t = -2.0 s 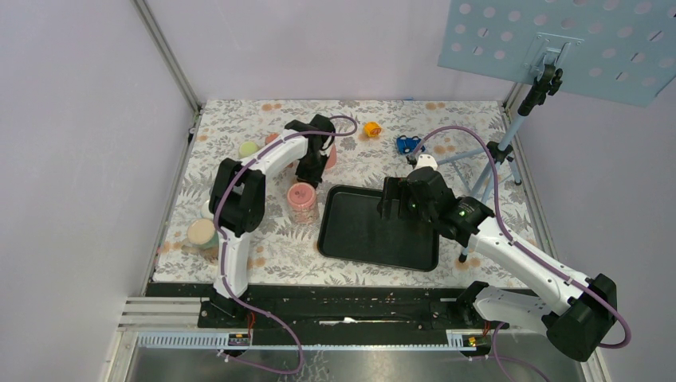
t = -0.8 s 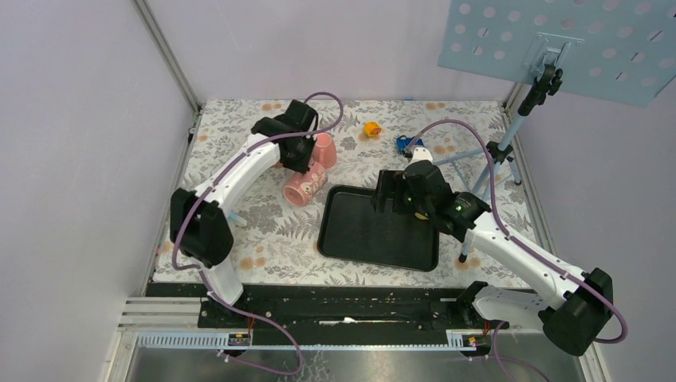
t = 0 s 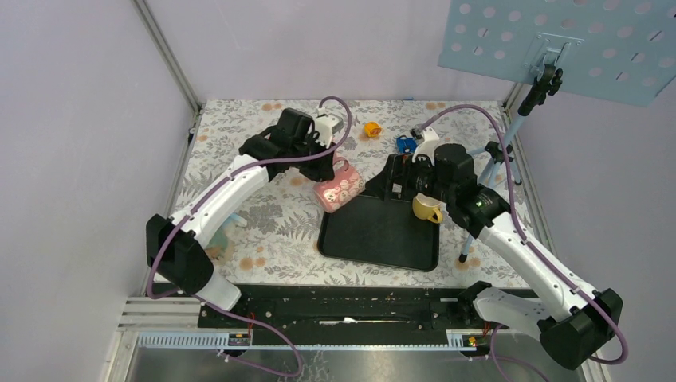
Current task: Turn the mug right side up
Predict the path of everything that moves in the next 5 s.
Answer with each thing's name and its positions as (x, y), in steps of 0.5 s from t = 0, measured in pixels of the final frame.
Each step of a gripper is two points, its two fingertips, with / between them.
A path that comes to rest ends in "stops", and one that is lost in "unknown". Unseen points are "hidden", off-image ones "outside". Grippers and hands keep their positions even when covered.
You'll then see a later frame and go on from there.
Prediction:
pink patterned mug: (339, 188) (357, 199) (361, 207) (363, 208) (362, 209) (365, 212) (375, 220) (393, 231) (412, 240) stops
robot's left gripper: (330, 174)/(334, 176) (349, 181)/(351, 184) (354, 187)/(356, 189) (358, 188)/(360, 191) (359, 186)/(361, 189) (362, 183)/(364, 186) (355, 174)/(367, 184) (346, 168)/(366, 181) (345, 166)/(367, 178) (346, 166)/(367, 178) (343, 187)/(364, 194)
robot's right gripper: (366, 184)/(389, 178) (366, 173)/(383, 163) (362, 183)/(370, 171) (362, 187)/(366, 179) (363, 184)/(364, 181) (366, 183)/(369, 180) (371, 199)/(374, 197) (388, 209)/(393, 207) (407, 218)/(414, 217) (408, 224)/(414, 223) (401, 222)/(408, 220)

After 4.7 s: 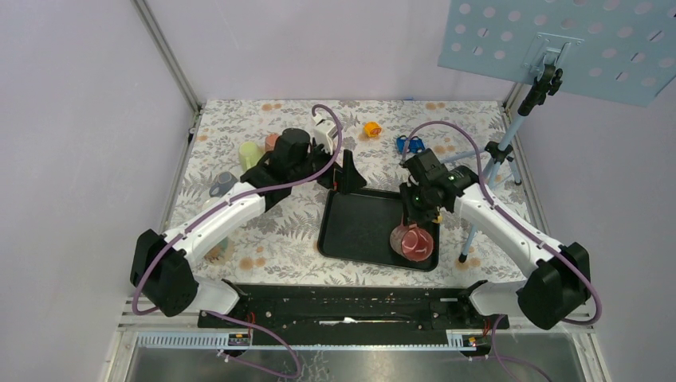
pink patterned mug: (411, 242) (407, 240) (404, 238) (400, 236) (401, 236) (401, 236) (401, 236) (411, 238) (421, 234) stops
robot's left gripper: (345, 172)/(366, 182) (345, 202)/(366, 206) (356, 225)/(378, 225) (360, 232)/(381, 236) (360, 231)/(380, 241) (374, 228)/(390, 248) (381, 232)/(391, 255) (395, 232)/(404, 255) (406, 229)/(419, 251) (410, 225)/(427, 249) (401, 224)/(419, 248)
robot's right gripper: (405, 223)/(411, 222) (397, 219)/(403, 218) (390, 216)/(396, 215) (386, 216)/(396, 214) (376, 207)/(400, 202) (380, 187)/(411, 184) (387, 181)/(419, 180) (392, 179)/(424, 180) (393, 180)/(426, 180) (395, 183)/(427, 184) (396, 185)/(429, 186)

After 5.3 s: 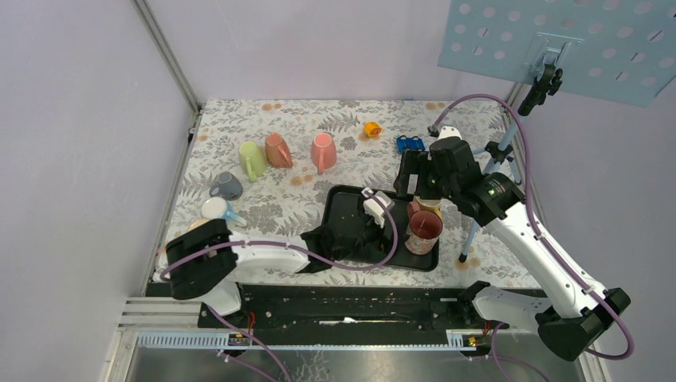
plain pink mug with white interior: (323, 152) (323, 152) (323, 152) (323, 152) (323, 152) (323, 152) (328, 151) (335, 136) (346, 126) (358, 121) (365, 114)
robot's left gripper: (385, 214)/(409, 234) (329, 193)/(359, 198) (309, 164)/(337, 165) (315, 159)/(334, 161) (318, 160)/(332, 162) (318, 160)/(328, 162) (322, 159)/(324, 160) (324, 150)/(327, 151) (340, 140)/(343, 140) (353, 134)/(355, 133) (359, 132)/(361, 132)
robot's right gripper: (395, 184)/(428, 185) (393, 181)/(425, 182) (391, 186)/(423, 187) (392, 186)/(423, 187) (392, 186)/(423, 187) (392, 187)/(423, 188) (391, 187)/(422, 189) (383, 185)/(412, 187) (361, 174)/(382, 177) (356, 155)/(369, 160) (354, 141)/(359, 147)

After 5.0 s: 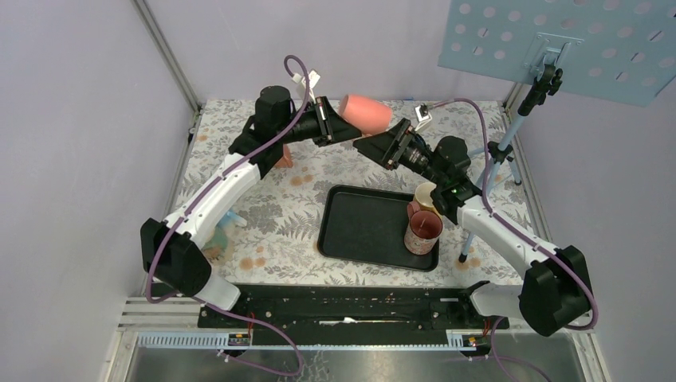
plain pink mug with white interior: (365, 114) (370, 112) (367, 114) (370, 123) (376, 149) (373, 174) (359, 185) (348, 188) (345, 191) stops
robot's left gripper: (359, 133)/(361, 132) (364, 131)/(365, 130) (363, 135)/(363, 133) (358, 144)/(365, 139) (338, 149)/(355, 146) (327, 157)/(348, 154) (287, 164)/(316, 158) (274, 163)/(303, 155) stops
robot's right gripper: (354, 141)/(359, 147) (354, 140)/(356, 143) (355, 144)/(356, 144) (359, 152)/(361, 153) (367, 177)/(370, 178) (371, 202)/(375, 202) (359, 208)/(363, 207) (352, 210)/(356, 209) (351, 214)/(355, 213) (350, 215)/(354, 214) (347, 211)/(356, 208)

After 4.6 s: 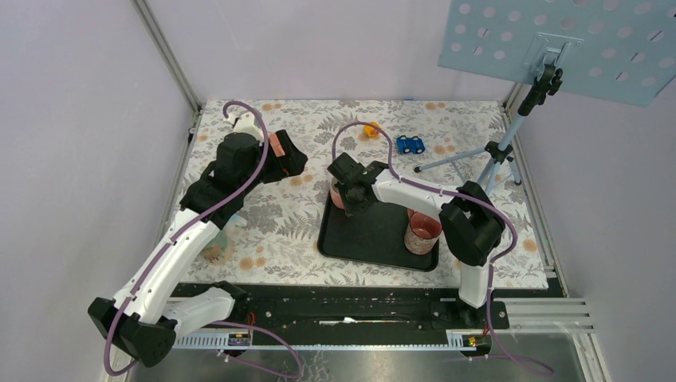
robot's left gripper: (276, 163)/(306, 156) (277, 164)/(306, 157) (277, 164)/(306, 157) (267, 175)/(295, 161) (262, 167)/(288, 151) (259, 161)/(282, 144) (262, 161)/(284, 146) (267, 163)/(286, 151) (277, 159)/(284, 155) (281, 161)/(285, 159) (280, 156)/(285, 154)
robot's right gripper: (351, 214)/(355, 213) (347, 210)/(356, 207) (344, 209)/(360, 204) (335, 202)/(363, 192) (343, 203)/(371, 194) (346, 204)/(375, 194) (352, 204)/(380, 195) stops

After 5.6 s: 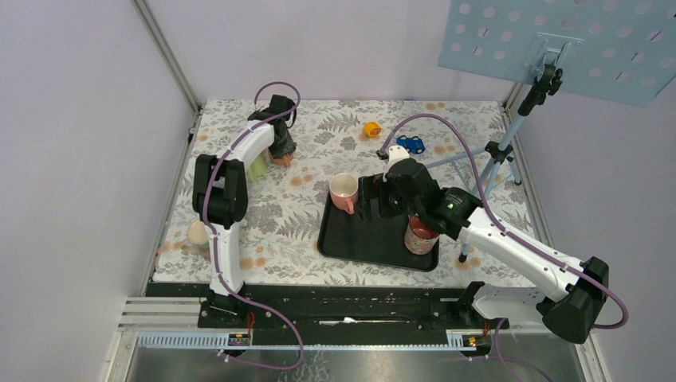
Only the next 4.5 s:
terracotta mug with red flower: (280, 149) (284, 133) (287, 117) (296, 103) (330, 105) (356, 110) (361, 109) (364, 111) stops
robot's left gripper: (281, 157)/(288, 154) (284, 158)/(286, 157) (285, 143)/(288, 142) (298, 116)/(301, 114) (334, 120)/(335, 119) (357, 124)/(358, 123) (361, 127)/(362, 125) (363, 131)/(363, 130) stops
robot's right gripper: (355, 208)/(384, 199) (356, 208)/(384, 200) (356, 202)/(384, 195) (343, 189)/(370, 185) (339, 161)/(359, 163) (350, 147)/(364, 153) (354, 138)/(359, 144) (351, 139)/(353, 143) stops

